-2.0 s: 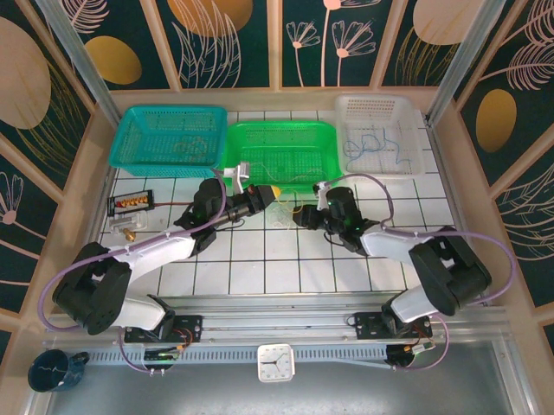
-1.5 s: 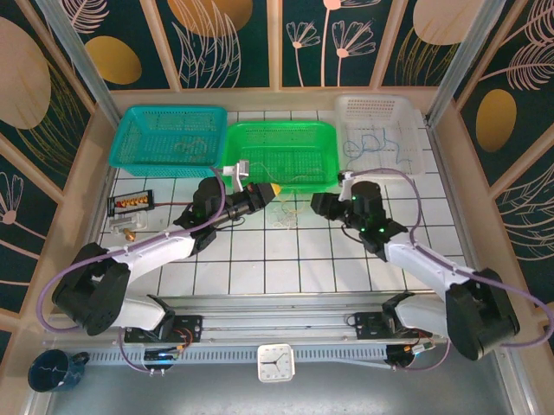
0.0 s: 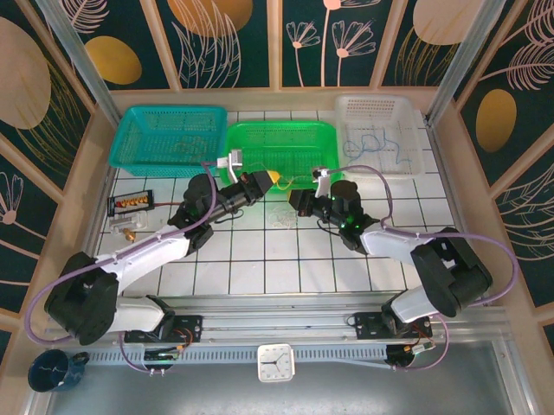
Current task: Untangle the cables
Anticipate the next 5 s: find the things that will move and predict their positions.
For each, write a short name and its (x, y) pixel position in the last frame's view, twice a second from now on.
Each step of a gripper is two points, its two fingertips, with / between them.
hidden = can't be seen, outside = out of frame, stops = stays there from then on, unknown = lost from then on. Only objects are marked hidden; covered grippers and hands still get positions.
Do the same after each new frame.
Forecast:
yellow cable: (283, 182) (279, 158) (223, 110) (179, 117) (184, 138) (186, 147) stops
robot's left gripper: (277, 175)/(277, 175) (271, 150)/(271, 150) (204, 88)/(204, 87) (157, 99)/(157, 99) (153, 124)/(166, 111) (157, 119)/(172, 103) (204, 184)/(219, 172) (234, 202)/(252, 195) (242, 207)/(262, 202) (249, 207)/(268, 205) (254, 213)/(273, 214)
robot's right gripper: (289, 193)/(290, 193) (290, 197)/(294, 197) (294, 199)/(302, 199) (305, 195)/(317, 196) (307, 203)/(319, 203) (296, 215)/(308, 215) (288, 222)/(298, 222) (290, 219)/(290, 219) (291, 210)/(291, 210) stops

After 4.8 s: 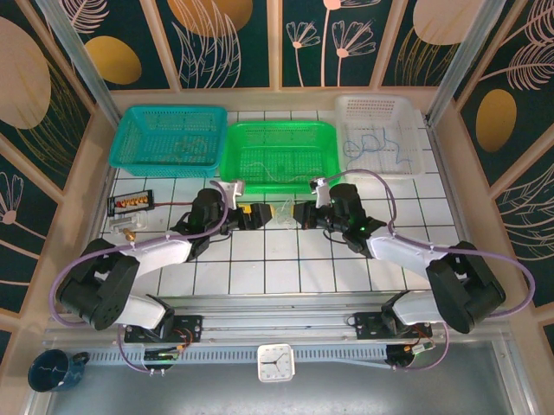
white cable: (287, 212) (289, 202) (290, 201) (290, 200) (290, 199) (294, 187) (301, 169) (342, 133) (385, 105) (350, 118) (321, 129)
white cable: (284, 216) (286, 212) (286, 211) (287, 210) (287, 210) (286, 204) (284, 195) (301, 186) (326, 174) (314, 171) (300, 175)
robot's left gripper: (254, 209)/(272, 209) (255, 217)/(271, 217) (260, 217)/(274, 218) (267, 210)/(279, 211) (273, 208)/(282, 208) (279, 206)/(279, 206) (271, 216)/(272, 216) (262, 225)/(262, 225) (256, 228)/(256, 228) (253, 229)/(255, 229) (243, 225)/(258, 227)
robot's right gripper: (292, 209)/(292, 209) (293, 201)/(293, 201) (293, 197)/(293, 197) (293, 197)/(293, 197) (292, 197)/(293, 197) (290, 197)/(290, 197) (309, 167)/(309, 167) (356, 118)/(356, 118) (413, 79)/(413, 79) (367, 99)/(367, 99) (334, 123)/(334, 123)

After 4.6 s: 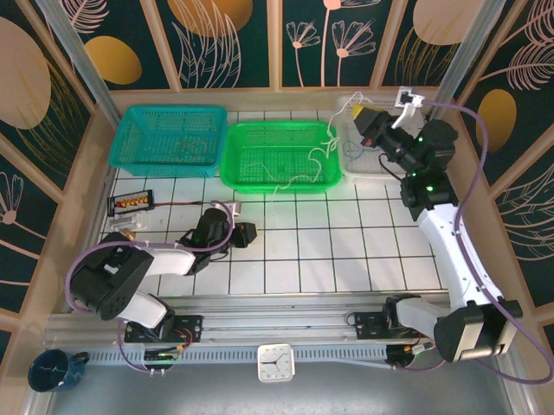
white cable: (339, 122) (316, 131) (293, 141) (273, 151) (263, 157) (277, 143) (295, 129) (298, 134) (302, 138) (277, 158) (269, 166)
white cable: (310, 170) (298, 176) (286, 182) (276, 191) (272, 200) (272, 204) (276, 211) (283, 224) (291, 237) stops
robot's left gripper: (252, 228)/(256, 228) (241, 224)/(257, 226) (253, 201)/(269, 209) (257, 189)/(273, 197) (261, 186)/(275, 193) (269, 188)/(270, 188) (259, 218)/(259, 218) (248, 219)/(261, 222) (241, 203)/(261, 211) (254, 180)/(273, 191) (258, 181)/(275, 192)
robot's right gripper: (355, 107)/(355, 107) (331, 124)/(331, 124) (300, 131)/(300, 131) (273, 146)/(274, 146) (264, 154)/(264, 154) (270, 141)/(270, 141) (327, 93)/(327, 93) (323, 108)/(323, 108) (304, 138)/(304, 138) (281, 159)/(281, 159) (271, 168)/(271, 168)

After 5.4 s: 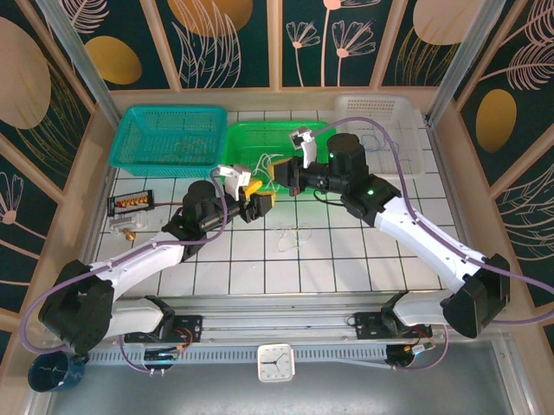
white cable: (267, 168) (266, 166) (275, 162) (293, 154) (293, 150) (280, 144) (292, 155) (301, 161) stops
robot's left gripper: (262, 184)/(274, 193) (267, 188)/(272, 192) (270, 189)/(270, 190) (266, 197)/(266, 197) (254, 190)/(254, 190) (249, 160)/(249, 160) (242, 159)/(257, 160) (233, 146)/(261, 149) (221, 183)/(246, 182) stops
robot's right gripper: (269, 169)/(269, 169) (269, 169)/(269, 169) (276, 161)/(276, 161) (338, 122)/(338, 122) (340, 121)/(340, 121) (321, 136)/(321, 136) (303, 147)/(311, 150) (295, 145)/(306, 146) (276, 207)/(289, 202) (275, 227)/(288, 220) (282, 231)/(284, 230)

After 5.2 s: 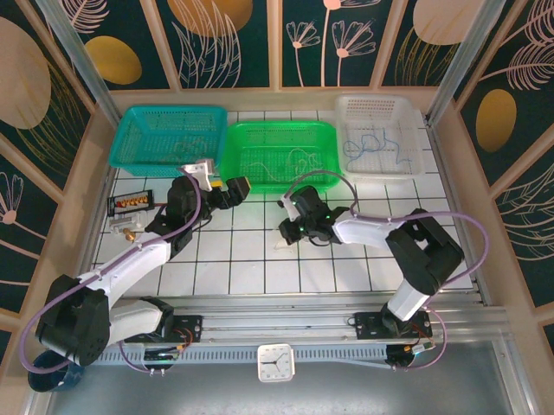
white cable: (290, 238) (291, 216) (290, 204) (286, 204) (281, 204) (278, 202) stops
robot's left gripper: (222, 183)/(245, 179) (239, 181)/(252, 179) (254, 186)/(267, 189) (258, 194)/(265, 188) (265, 196)/(266, 185) (268, 197)/(268, 186) (269, 192)/(269, 183) (269, 192)/(269, 182) (269, 191)/(269, 184) (270, 191)/(270, 187) (270, 189)/(270, 188)
robot's right gripper: (283, 229)/(283, 229) (291, 193)/(291, 193) (290, 196)/(290, 196) (290, 193)/(290, 193) (284, 194)/(284, 194) (280, 192)/(280, 192) (276, 196)/(276, 196) stops

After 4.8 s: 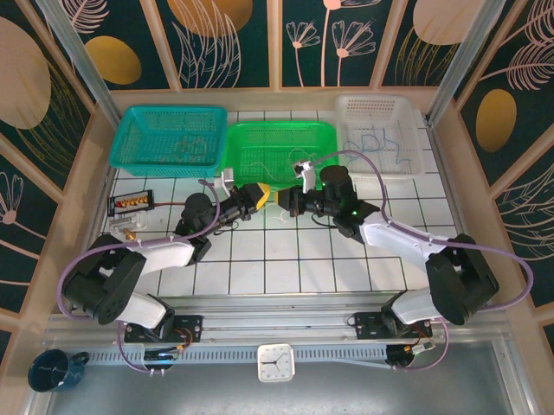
white cable: (275, 205) (280, 198) (274, 182) (269, 173) (270, 169) (272, 164) (284, 148) (292, 134) (280, 135) (280, 143) (282, 156)
robot's left gripper: (270, 190)/(270, 188) (271, 178)/(271, 178) (271, 152)/(271, 152) (271, 141)/(271, 141) (272, 137)/(272, 137) (272, 134)/(272, 134) (283, 85)/(283, 85) (297, 28)/(297, 28) (295, 49)/(295, 49) (284, 84)/(306, 82) (245, 68)/(276, 65)
robot's right gripper: (275, 195)/(275, 195) (276, 200)/(278, 199) (275, 209)/(281, 207) (274, 205)/(285, 203) (271, 200)/(282, 198) (273, 196)/(274, 196) (280, 211)/(280, 211) (284, 179)/(297, 178) (343, 155)/(367, 162) (355, 159)/(379, 167) (356, 160)/(380, 167)

